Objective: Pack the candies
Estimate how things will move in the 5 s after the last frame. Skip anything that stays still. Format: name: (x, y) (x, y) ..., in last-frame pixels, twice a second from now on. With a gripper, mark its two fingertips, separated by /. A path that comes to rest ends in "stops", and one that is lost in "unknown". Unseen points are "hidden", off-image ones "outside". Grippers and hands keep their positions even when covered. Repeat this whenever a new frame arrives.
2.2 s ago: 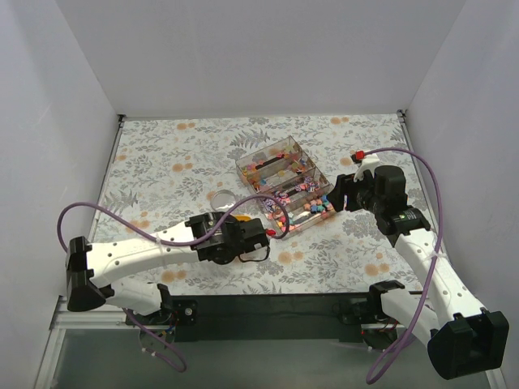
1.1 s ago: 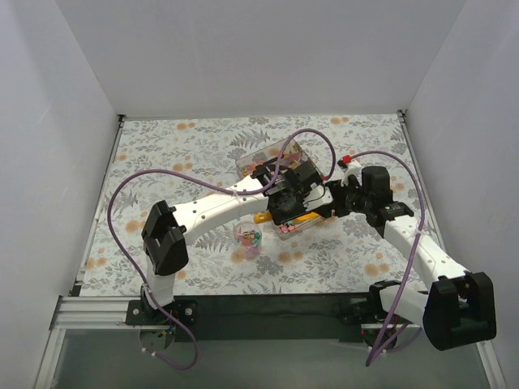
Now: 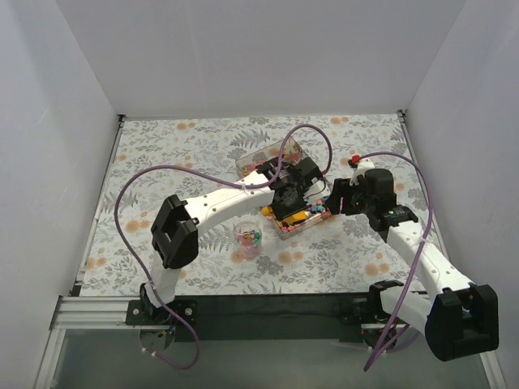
orange scoop: (295, 212) (298, 212) (298, 212) (296, 213) (295, 214) (300, 212) (301, 213) (303, 212) (303, 207) (291, 203) (276, 204)
robot's left gripper: (277, 210)/(280, 216) (279, 210)/(282, 216) (280, 210)/(283, 216) (280, 210)/(283, 216) (277, 215)/(280, 221) (284, 212)/(287, 218) (285, 216)/(288, 222) (288, 214)/(292, 220) (294, 210)/(298, 215) (291, 198)/(295, 204) (252, 207)/(256, 213)
robot's right gripper: (326, 202)/(341, 200) (329, 203)/(345, 202) (330, 203)/(341, 203) (336, 189)/(348, 188) (336, 194)/(336, 194) (333, 195)/(333, 195) (333, 194)/(333, 194) (334, 193)/(334, 193) (331, 194)/(339, 193) (331, 183)/(347, 182) (331, 190)/(348, 188)

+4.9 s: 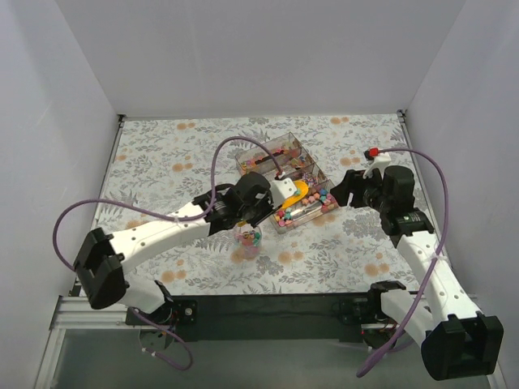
orange scoop: (282, 200) (256, 216) (230, 231) (227, 232) hidden (223, 226) (223, 227) (223, 226) (207, 212) (175, 186) (175, 194)
robot's left gripper: (261, 207)/(265, 213) (226, 219)/(229, 227) (199, 235)/(201, 243) (201, 234)/(202, 242) (204, 228)/(206, 236) (205, 227)/(206, 235) (210, 225)/(209, 233) (210, 227)/(209, 235) (193, 205)/(197, 212) (174, 195)/(181, 196) (171, 206)/(181, 205)
robot's right gripper: (331, 189)/(348, 187) (330, 194)/(346, 192) (329, 197)/(346, 194) (329, 200)/(345, 198) (329, 200)/(345, 197) (329, 202)/(345, 200) (329, 202)/(345, 200) (328, 202)/(344, 200) (326, 204)/(342, 201) (324, 205)/(339, 203) (321, 213)/(335, 213)

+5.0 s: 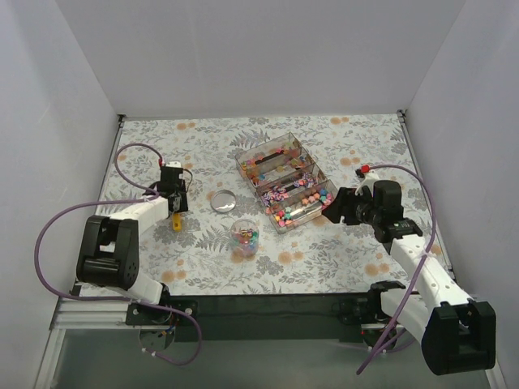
clear compartment candy box: (286, 182) (286, 182) (286, 182) (282, 177) (301, 169) (340, 154) (349, 156) stops
round silver lid: (223, 201) (223, 201) (223, 201) (223, 201) (223, 201) (223, 201) (223, 201) (223, 201) (226, 191) (229, 181) (236, 180)
robot's left gripper: (171, 207)/(180, 206) (160, 188)/(183, 184) (180, 188)/(204, 189) (187, 188)/(212, 191) (194, 194)/(217, 198) (196, 199)/(219, 203) (198, 201)/(219, 201) (206, 203)/(211, 203) (212, 202)/(213, 202) (218, 182)/(219, 181) (224, 181)/(225, 181)
robot's right gripper: (322, 211)/(337, 211) (309, 217)/(327, 220) (302, 212)/(319, 216) (327, 195)/(328, 195) (353, 169)/(353, 169) (393, 168)/(395, 169) (387, 164)/(404, 172) (356, 185)/(373, 190) (324, 197)/(340, 198) (285, 190)/(298, 185) (249, 181)/(258, 179)

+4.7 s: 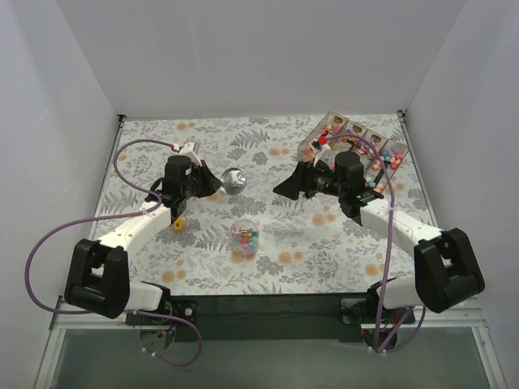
round silver lid: (234, 181) (237, 180) (237, 178) hidden hidden hidden hidden (245, 233) stops
robot's left gripper: (220, 182)/(221, 182) (225, 181)/(226, 181) (225, 179)/(226, 179) (224, 180)/(228, 179) (194, 176)/(213, 171) (167, 206)/(192, 191) (160, 208)/(184, 191) stops
robot's right gripper: (274, 188)/(285, 184) (246, 179)/(255, 178) (243, 175)/(248, 174) (244, 175)/(244, 175) (249, 188)/(249, 188) (245, 213)/(245, 213) (243, 230)/(243, 230) (242, 240)/(242, 240) (243, 245)/(243, 241) (244, 244)/(245, 240) (250, 252)/(251, 248)

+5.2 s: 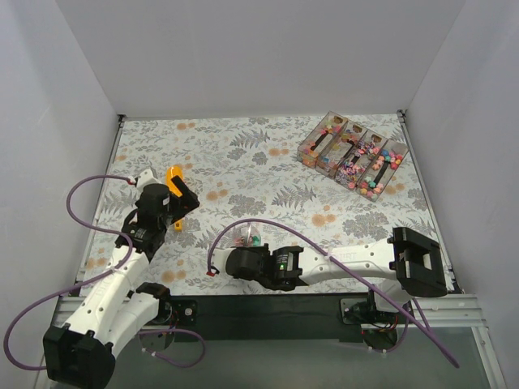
clear candy jar: (247, 238) (247, 240) (246, 242) (245, 243) (242, 246) stops
robot's left gripper: (171, 209)/(195, 194) (192, 222)/(213, 208) (198, 225)/(218, 214) (207, 226)/(220, 220) (211, 234)/(224, 227) (208, 237)/(220, 229) (206, 238)/(218, 229) (208, 236)/(219, 227) (210, 231)/(221, 222) (216, 232)/(228, 224) (217, 232)/(229, 225)
robot's right gripper: (251, 252)/(251, 248) (254, 250)/(254, 245) (257, 241)/(258, 234) (251, 234)/(253, 227) (244, 230)/(246, 223) (241, 232)/(243, 225) (239, 235)/(241, 228) (238, 239)/(240, 232) stops

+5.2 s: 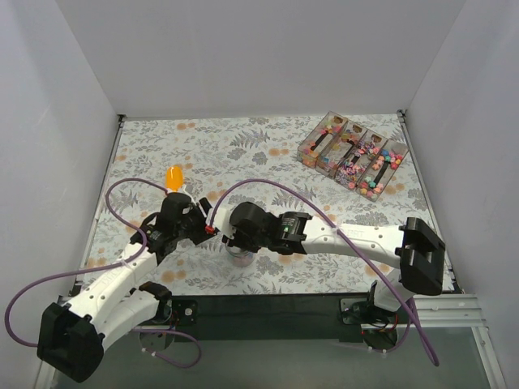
clear candy jar: (239, 249) (239, 249) (239, 249) (239, 249) (240, 248) (244, 244) (252, 237) (259, 231) stops
round silver lid: (238, 241) (238, 242) (238, 243) (238, 243) (239, 243) (244, 239) (252, 231) (259, 224) stops
robot's left gripper: (217, 232)/(229, 225) (215, 235)/(227, 227) (214, 235)/(226, 228) (213, 238)/(226, 230) (220, 242)/(229, 235) (231, 234)/(238, 228) (245, 215)/(254, 208) (206, 192)/(231, 188) (225, 228)/(250, 234) (235, 237)/(259, 250) (245, 228)/(269, 245)
robot's right gripper: (239, 241)/(241, 235) (244, 249)/(246, 243) (246, 253)/(248, 246) (243, 251)/(246, 245) (241, 246)/(243, 240) (245, 235)/(248, 230) (260, 217)/(264, 211) (274, 227)/(290, 209) (276, 221)/(296, 203) (266, 216)/(280, 205) (262, 214)/(272, 208)

